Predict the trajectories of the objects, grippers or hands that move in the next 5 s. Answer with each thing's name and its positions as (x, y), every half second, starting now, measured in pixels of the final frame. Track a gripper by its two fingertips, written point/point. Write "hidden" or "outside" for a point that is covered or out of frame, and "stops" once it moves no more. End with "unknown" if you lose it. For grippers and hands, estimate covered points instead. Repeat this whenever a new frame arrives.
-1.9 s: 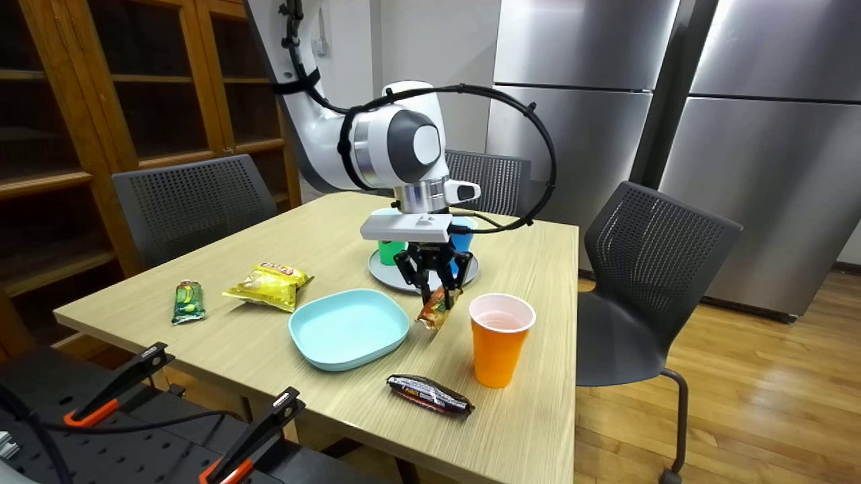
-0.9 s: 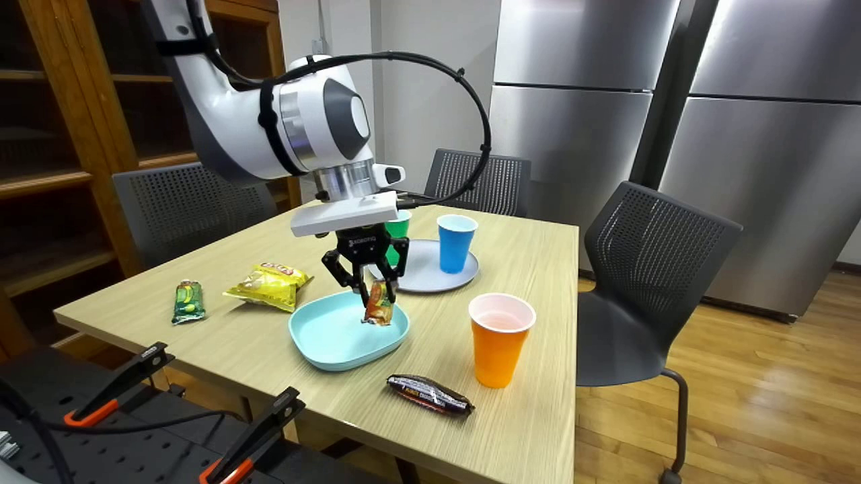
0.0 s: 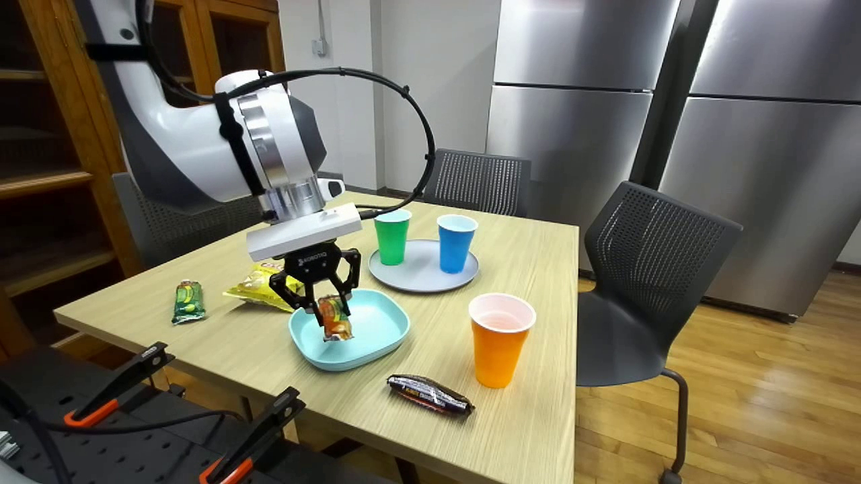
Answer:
orange snack bar: (334, 319) (329, 326) (326, 333) stops
gripper: (345, 313)/(323, 322) (341, 320)/(316, 331) (352, 308)/(301, 328) (366, 308)/(313, 317) (383, 307)/(334, 304) (386, 306)/(337, 302) (395, 302)/(346, 299) (430, 282)/(379, 279) (469, 271)/(416, 267) (491, 270)/(435, 264) (503, 288)/(446, 281)

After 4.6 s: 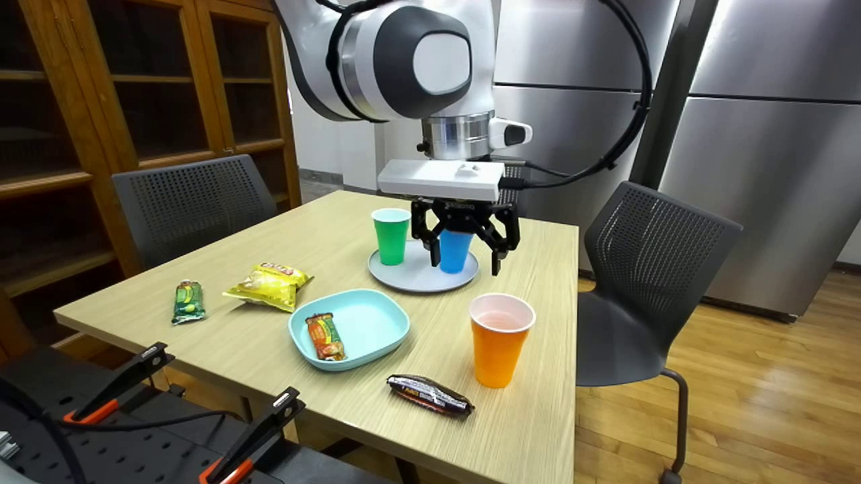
orange plastic cup: (499, 339) (499, 339) (499, 339) (497, 338) (492, 333) (480, 316) (458, 281) (439, 255) (429, 240) stops
gripper: (495, 272)/(438, 266) (502, 294)/(445, 286) (497, 319)/(442, 311) (484, 324)/(451, 319) (467, 323)/(464, 323) (460, 312)/(458, 312) (435, 280)/(434, 280) (419, 249)/(418, 250) (410, 239)/(409, 240) stops

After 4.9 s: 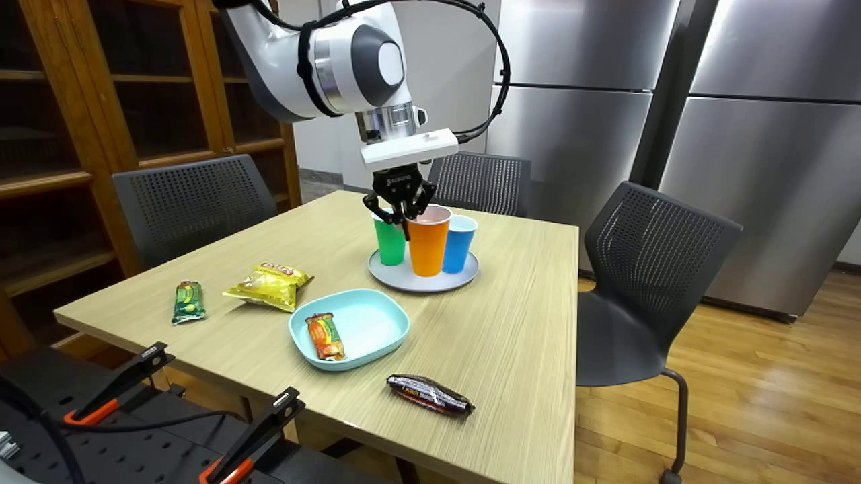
orange plastic cup: (428, 239) (431, 241) (435, 243) (437, 241) (436, 229) (435, 217) (422, 182) (428, 184) (429, 211) (423, 232) (417, 246)
gripper: (409, 239)/(408, 240) (410, 244)/(408, 245) (415, 243)/(413, 244) (416, 242)/(414, 242) (414, 238)/(412, 238) (416, 221)/(414, 222) (402, 177)/(400, 177) (413, 177)/(411, 177) (413, 209)/(411, 209) (407, 228)/(406, 228) (401, 243)/(400, 243)

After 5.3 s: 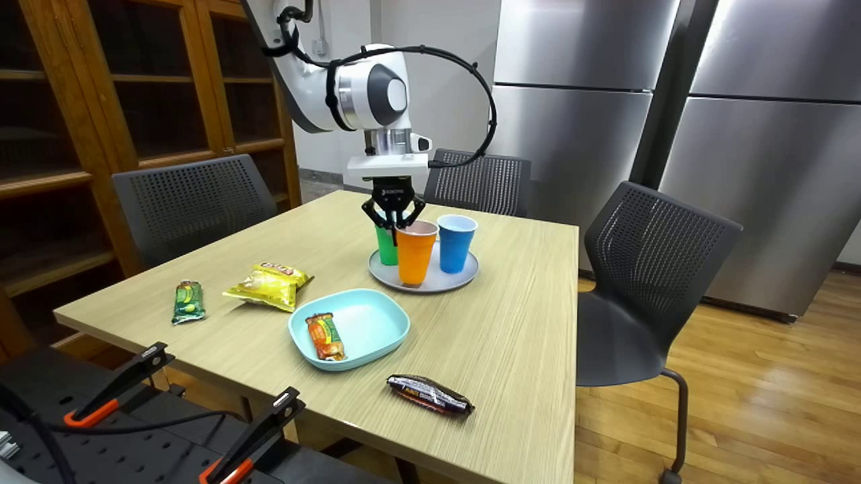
gripper: (399, 246)/(397, 246) (399, 247)/(397, 247) (400, 247)/(398, 247) (402, 247)/(401, 247) (405, 249)/(399, 250) (418, 246)/(388, 248) (422, 228)/(380, 231) (420, 218)/(375, 219) stops

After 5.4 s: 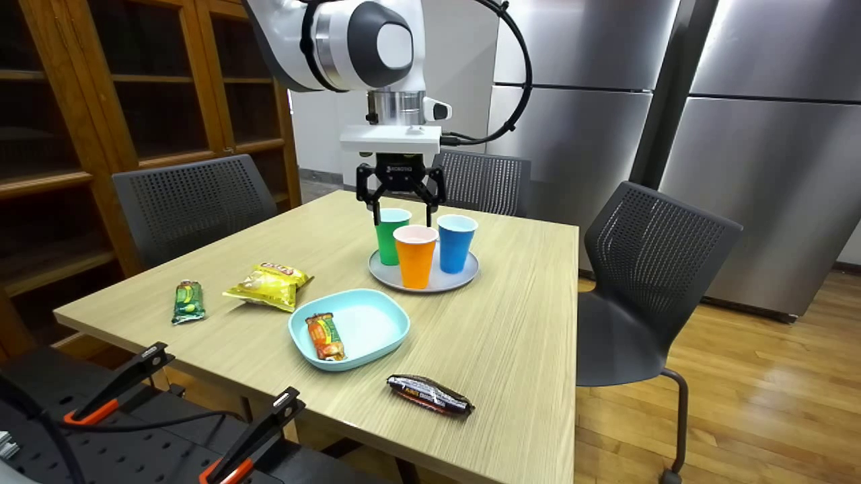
gripper: (428, 225)/(380, 225) (445, 231)/(395, 230) (445, 250)/(395, 256) (455, 272)/(406, 286) (460, 296)/(417, 317) (461, 325)/(422, 352) (458, 348)/(421, 379) (455, 353)/(418, 384) (451, 360)/(415, 391) (445, 369)/(411, 404) (443, 372)/(412, 407)

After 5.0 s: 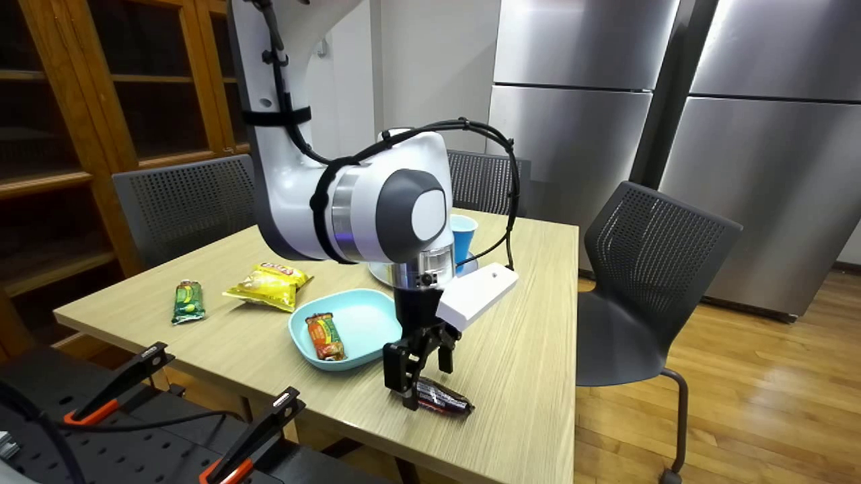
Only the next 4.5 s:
dark brown candy bar: (430, 394) (436, 391) (438, 383) (415, 365) (391, 346) (357, 322) (346, 302) (354, 299) (349, 316) (350, 319)
gripper: (443, 372)/(412, 407) (437, 384)/(424, 401) (435, 388)/(430, 394) (425, 377)/(420, 382) (396, 356)/(391, 361) (347, 326)/(341, 330) (337, 301)/(331, 304) (352, 299)/(345, 302) (356, 303)/(344, 309) (362, 296)/(328, 315)

